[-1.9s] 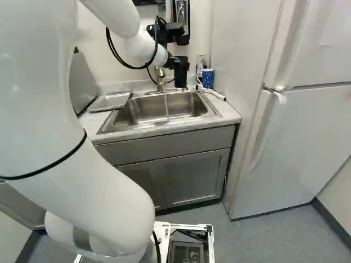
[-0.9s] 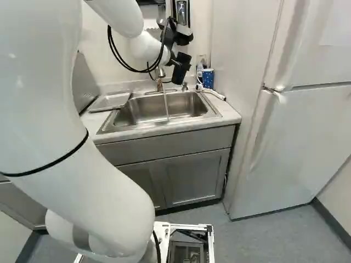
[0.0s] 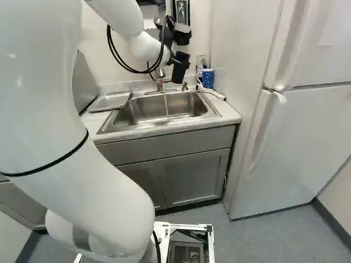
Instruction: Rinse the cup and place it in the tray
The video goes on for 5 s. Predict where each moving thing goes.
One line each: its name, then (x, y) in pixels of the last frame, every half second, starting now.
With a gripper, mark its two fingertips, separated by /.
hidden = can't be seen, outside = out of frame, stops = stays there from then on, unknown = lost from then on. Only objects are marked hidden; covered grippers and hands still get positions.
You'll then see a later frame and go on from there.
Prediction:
dark cup: (180, 67) (181, 72) (182, 77) (183, 81) (182, 85) (180, 88) (174, 90) (169, 93) (166, 96) (163, 94) (164, 93)
black robot gripper: (175, 60)/(189, 65) (176, 64)/(189, 69) (177, 69)/(190, 73) (177, 74)/(191, 77) (177, 78)/(191, 81) (174, 81)/(188, 85) (167, 84)/(181, 87) (163, 87)/(177, 89) (160, 90)/(174, 91) (157, 88)/(171, 90) (157, 87)/(172, 89)

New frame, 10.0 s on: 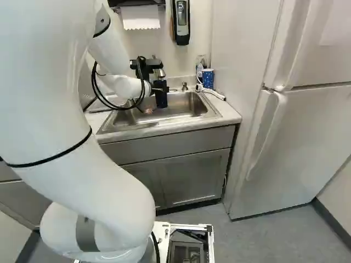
dark cup: (161, 94) (152, 94) (143, 90) (139, 84) (132, 77) (124, 76) (121, 76) (120, 76) (119, 75) stops
black robot gripper: (154, 88)/(168, 89) (145, 89)/(160, 90) (136, 85)/(151, 85) (131, 79)/(147, 79) (124, 72)/(141, 72) (116, 71)/(133, 71) (114, 71)/(131, 73) (115, 69)/(130, 76) (116, 68)/(129, 78) (117, 66)/(128, 80) (119, 65)/(126, 81)

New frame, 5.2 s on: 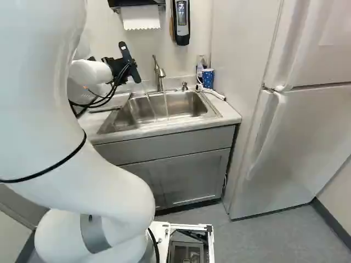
black robot gripper: (120, 65)/(125, 81) (123, 65)/(123, 81) (125, 66)/(121, 81) (128, 67)/(119, 80) (128, 67)/(119, 80) (126, 66)/(120, 81) (124, 65)/(122, 82) (121, 65)/(124, 81) (119, 65)/(126, 81) (117, 66)/(127, 79) (115, 67)/(129, 77)

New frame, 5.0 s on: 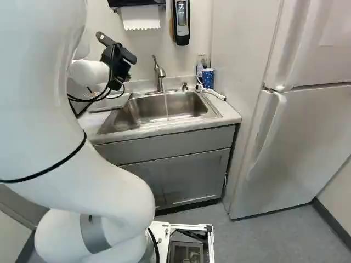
dark cup: (118, 75) (118, 75) (119, 75) (119, 75) (116, 75) (113, 77) (112, 84) (114, 90) stops
black robot gripper: (115, 67)/(129, 77) (113, 70)/(129, 75) (112, 71)/(128, 71) (111, 72)/(127, 70) (108, 72)/(124, 69) (105, 74)/(120, 72) (105, 80)/(119, 78) (107, 86)/(121, 84) (107, 83)/(121, 82) (105, 84)/(123, 82) (103, 84)/(124, 82)

